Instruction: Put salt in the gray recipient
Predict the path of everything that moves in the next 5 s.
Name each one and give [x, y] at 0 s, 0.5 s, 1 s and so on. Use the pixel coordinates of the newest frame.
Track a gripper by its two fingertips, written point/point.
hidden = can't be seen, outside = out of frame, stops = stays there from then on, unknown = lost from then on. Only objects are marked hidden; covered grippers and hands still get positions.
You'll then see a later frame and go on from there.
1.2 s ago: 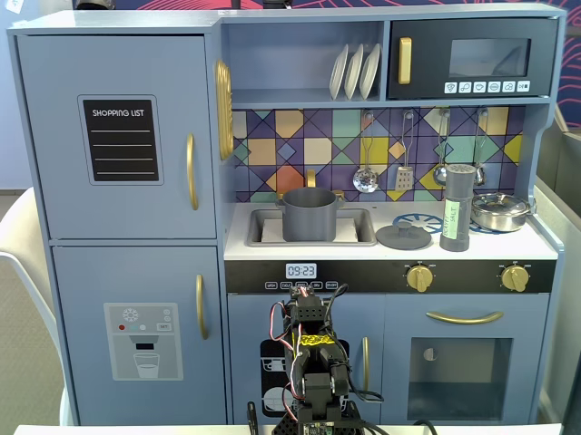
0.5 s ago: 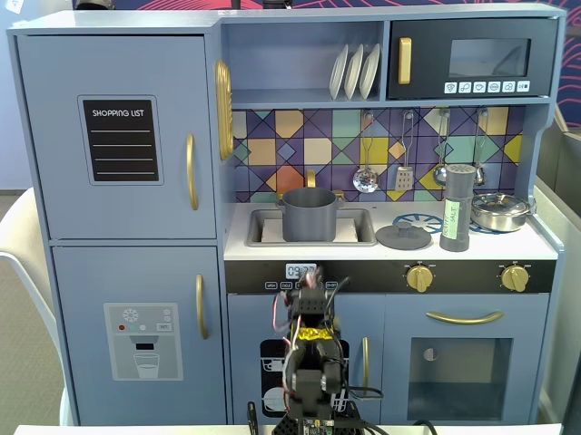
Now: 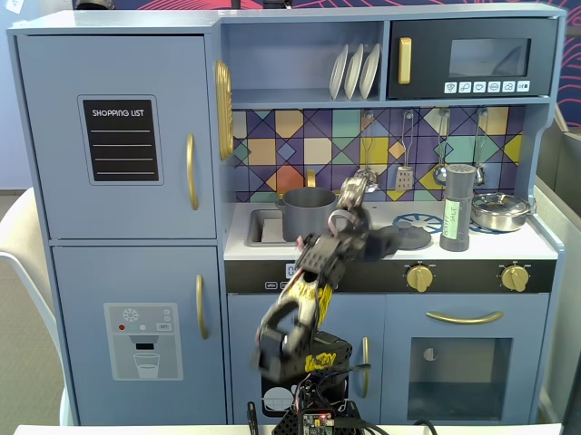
gray salt shaker with green label: [458, 208] [458, 208] [458, 208] [451, 201] [392, 167] [318, 140] [292, 142] [290, 147] [288, 143] [365, 138] [426, 152]
black robot gripper: [399, 230]/[376, 228] [451, 206]/[423, 206] [474, 203]/[443, 202] [470, 195]/[439, 194] [402, 154]/[394, 171] [328, 127]/[319, 153] [305, 133]/[284, 154] [302, 140]/[280, 158] [300, 135]/[279, 155] [377, 141]/[354, 140] [439, 158]/[413, 146]

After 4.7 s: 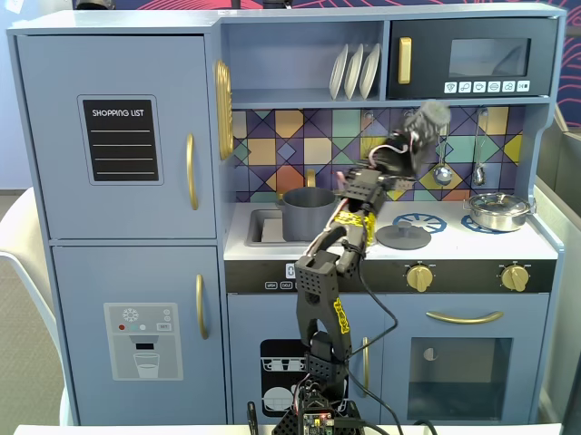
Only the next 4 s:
gray salt shaker with green label: [418, 138] [432, 161] [447, 184] [461, 208] stops
black robot gripper: [428, 148]/[404, 132] [446, 165]/[419, 155] [464, 183]/[434, 178] [481, 200]/[449, 200] [486, 209]/[450, 205] [407, 230]/[376, 225] [331, 270]/[315, 268] [309, 298]/[302, 298] [309, 297]/[301, 297]

